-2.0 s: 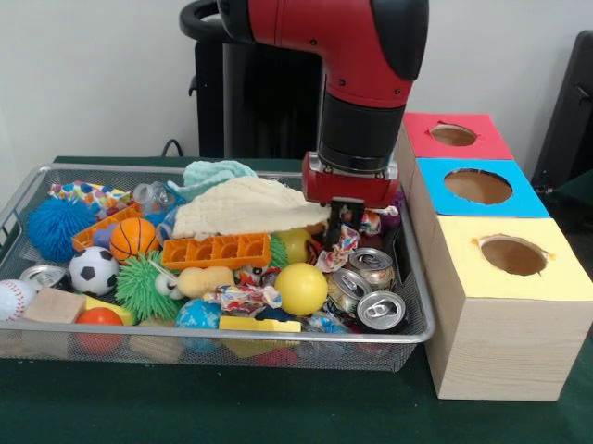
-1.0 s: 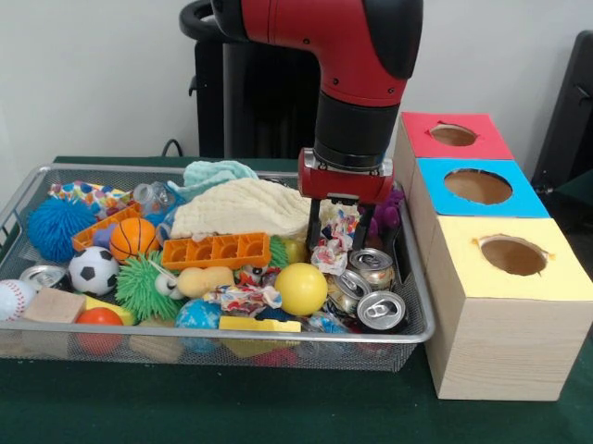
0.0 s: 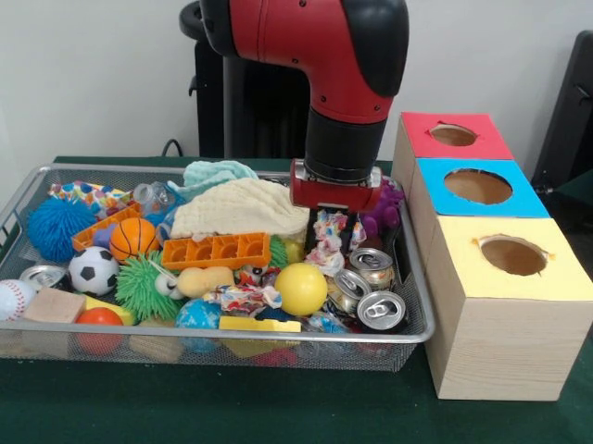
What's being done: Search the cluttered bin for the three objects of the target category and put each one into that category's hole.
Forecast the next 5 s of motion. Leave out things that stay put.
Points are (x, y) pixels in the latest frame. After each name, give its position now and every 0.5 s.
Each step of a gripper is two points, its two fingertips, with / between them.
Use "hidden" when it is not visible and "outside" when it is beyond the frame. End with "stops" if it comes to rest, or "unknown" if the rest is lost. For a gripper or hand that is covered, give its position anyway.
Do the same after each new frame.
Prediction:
crumpled polka-dot paper: (333, 241) (325, 241) (323, 240) (341, 220) (352, 209) (372, 201) (426, 182) (426, 184) (423, 189) (429, 182) (445, 171)
gripper: (331, 251)/(312, 250) (316, 251)/(316, 251) (315, 249)/(315, 249) (338, 227)/(338, 227) (347, 215)/(347, 215) (370, 206)/(370, 206) (427, 186)/(427, 186) (421, 191)/(421, 191) (420, 195)/(420, 195) (424, 190)/(424, 190) (436, 178)/(436, 178)

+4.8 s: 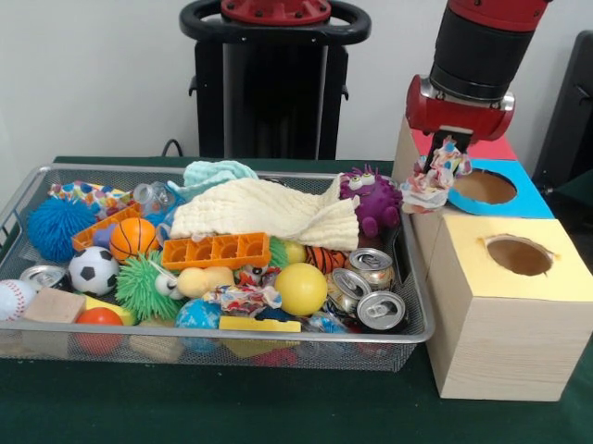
crumpled polka-dot paper: (435, 176) (460, 163) (479, 147) (498, 138) (515, 147) (519, 169) (512, 195) (506, 217) (507, 228) (512, 232) (521, 236)
gripper: (427, 184)/(427, 184) (447, 173)/(447, 173) (468, 161)/(468, 161) (485, 147)/(485, 147) (504, 153)/(504, 153) (510, 175)/(510, 175) (500, 202)/(500, 202) (495, 222)/(495, 222) (494, 237)/(494, 237) (498, 240)/(498, 240) (510, 244)/(510, 244)

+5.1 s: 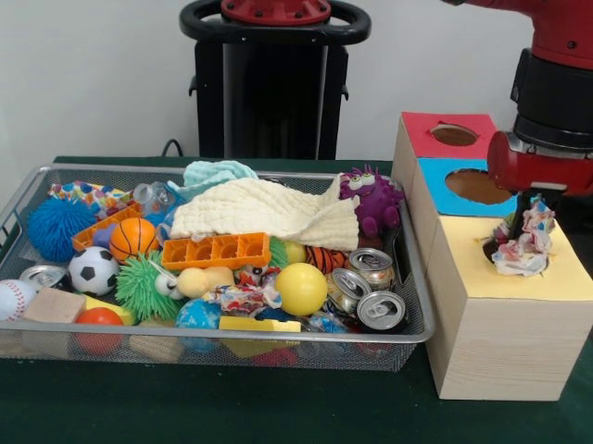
gripper: (515, 248)/(515, 248) (522, 252)/(506, 251) (528, 252)/(492, 249) (528, 249)/(492, 246) (528, 246)/(492, 242) (527, 245)/(492, 241) (524, 219)/(489, 215) (541, 173)/(505, 169) (550, 161)/(524, 158) (538, 159)/(538, 159) (543, 156)/(543, 156)

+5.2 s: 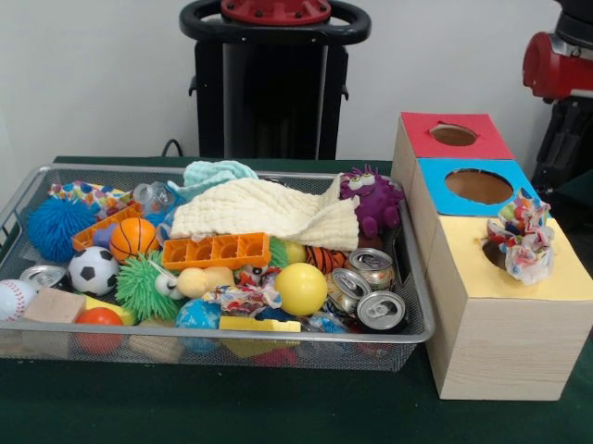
crumpled polka-dot paper: (523, 236) (523, 236) (521, 241) (520, 245) (517, 251) (515, 256) (514, 258) (515, 258) hidden hidden hidden
gripper: (545, 162)/(545, 162) (540, 200)/(540, 200) (525, 223)/(525, 223) (516, 241)/(516, 241) (513, 259)/(513, 259) (492, 281)/(492, 281) (490, 287)/(490, 287) (490, 287)/(490, 287) (493, 256)/(493, 256) (504, 235)/(504, 235) (503, 229)/(503, 229)

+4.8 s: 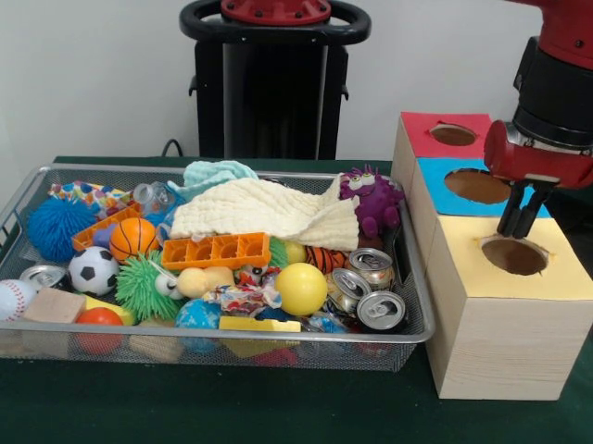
gripper: (504, 234)/(504, 234) (500, 203)/(500, 203) (475, 172)/(475, 172) (389, 167)/(389, 167) (330, 180)/(330, 180) (345, 207)/(308, 199) (333, 218)/(289, 208) (311, 246)/(268, 236) (298, 278)/(257, 267) (296, 289)/(257, 279) (296, 287)/(259, 277)

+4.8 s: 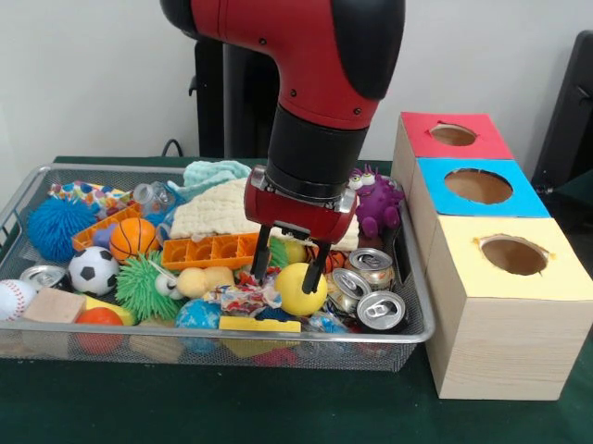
crumpled polka-dot paper: (243, 299) (243, 299) (243, 299) (243, 299) (244, 298) (244, 299) (247, 301) (258, 297) (245, 298) stops
gripper: (295, 287)/(258, 277) (292, 285)/(255, 274) (280, 284)/(243, 273) (274, 290)/(239, 278) (272, 300)/(238, 288) (271, 302)/(238, 290) (269, 306)/(235, 293) (250, 296)/(250, 296) (268, 300)/(235, 288) (293, 263)/(258, 251) (307, 246)/(270, 234)

